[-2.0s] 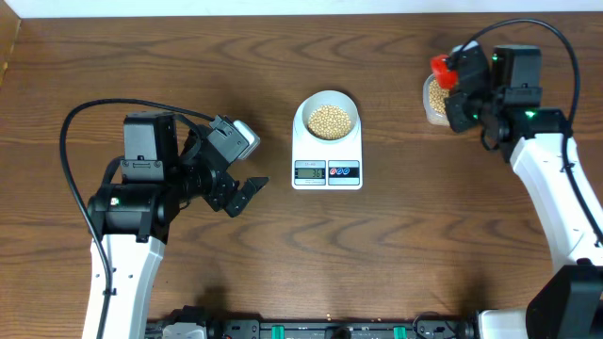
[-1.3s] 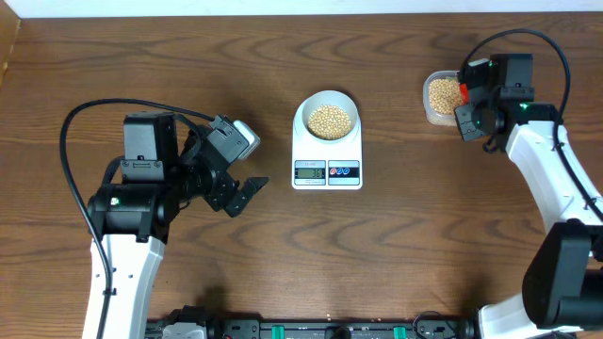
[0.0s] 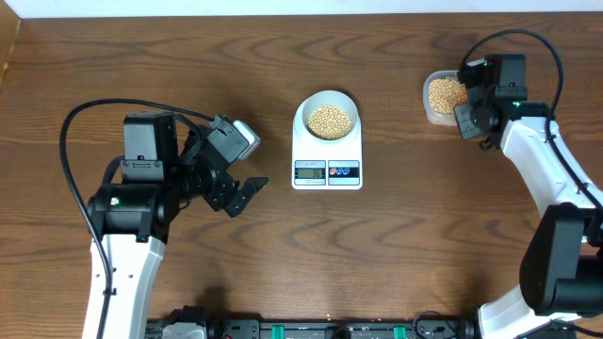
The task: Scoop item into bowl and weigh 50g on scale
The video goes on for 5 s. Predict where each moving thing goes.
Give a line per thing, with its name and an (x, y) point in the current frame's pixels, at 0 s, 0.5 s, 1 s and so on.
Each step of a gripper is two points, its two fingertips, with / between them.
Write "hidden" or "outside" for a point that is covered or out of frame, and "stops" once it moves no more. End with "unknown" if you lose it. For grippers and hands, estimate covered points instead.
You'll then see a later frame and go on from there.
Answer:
red plastic scoop: (473, 92) (466, 93) (459, 93) (466, 96) (469, 94) (461, 83) (438, 68) (382, 76) (348, 87) stops
robot's right gripper: (475, 112)/(475, 112) (465, 114)/(465, 114) (456, 114)/(456, 114) (471, 112)/(471, 112) (476, 109)/(476, 109) (469, 99)/(469, 99) (446, 86)/(446, 86) (391, 93)/(391, 93) (366, 104)/(366, 104) stops

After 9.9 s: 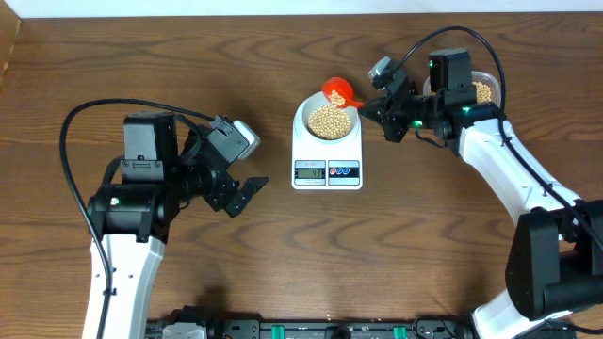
red plastic scoop: (342, 95) (342, 98) (343, 95) (342, 92) (341, 90) (346, 81) (417, 53) hidden hidden hidden hidden
robot's right gripper: (360, 109)/(360, 109) (361, 112)/(361, 112) (361, 109)/(361, 109) (359, 108)/(359, 108) (360, 105)/(360, 105) (360, 101)/(360, 101) (434, 69)/(434, 69) (481, 86)/(481, 86) (482, 98)/(482, 98) (482, 107)/(482, 107) (482, 108)/(482, 108)

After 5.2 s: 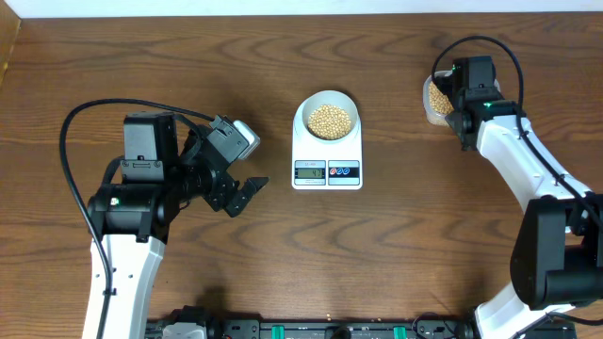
red plastic scoop: hidden hidden hidden hidden (461, 95) (461, 95) (471, 97) (478, 97) (469, 81) (431, 68) (372, 74)
robot's right gripper: (484, 111)/(484, 111) (478, 119)/(478, 119) (470, 119)/(470, 119) (456, 119)/(456, 119) (457, 119)/(457, 119) (461, 114)/(461, 114) (473, 113)/(473, 113) (483, 110)/(483, 110) (476, 96)/(476, 96) (440, 86)/(440, 86) (386, 91)/(386, 91)

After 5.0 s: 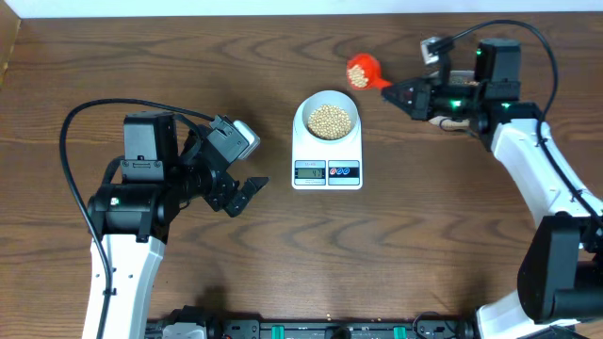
red plastic scoop: (367, 74) (352, 80) (350, 81) (351, 80) (348, 81) (345, 83) (344, 83) (344, 83) (345, 83) (362, 75) (456, 67)
robot's right gripper: (384, 92)/(384, 92) (368, 99)/(368, 99) (371, 97)/(371, 97) (371, 97)/(371, 97) (366, 99)/(366, 99) (366, 99)/(366, 99) (366, 99)/(366, 99) (366, 99)/(366, 99) (365, 100)/(365, 100) (383, 92)/(383, 92) (468, 87)/(468, 87)

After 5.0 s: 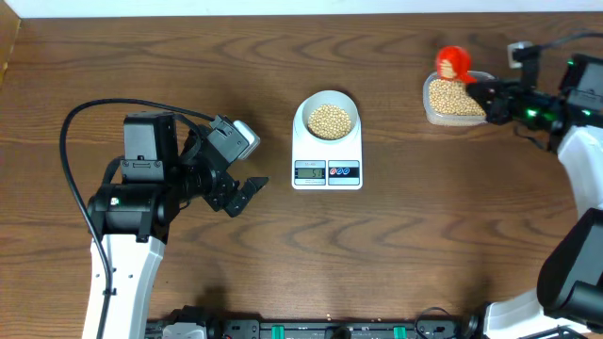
red plastic scoop: (456, 67) (495, 75) (492, 78) (392, 67) (338, 89) (332, 100) (330, 106) (327, 111) (324, 116) (324, 114) (328, 106)
robot's right gripper: (468, 87)/(468, 87) (502, 93)/(502, 93) (495, 97)/(495, 97) (412, 75)/(412, 75) (352, 107)/(352, 107) (357, 111)/(357, 111) (350, 120)/(350, 120) (347, 129)/(347, 129) (339, 133)/(339, 133) (344, 124)/(344, 124) (346, 120)/(346, 120)

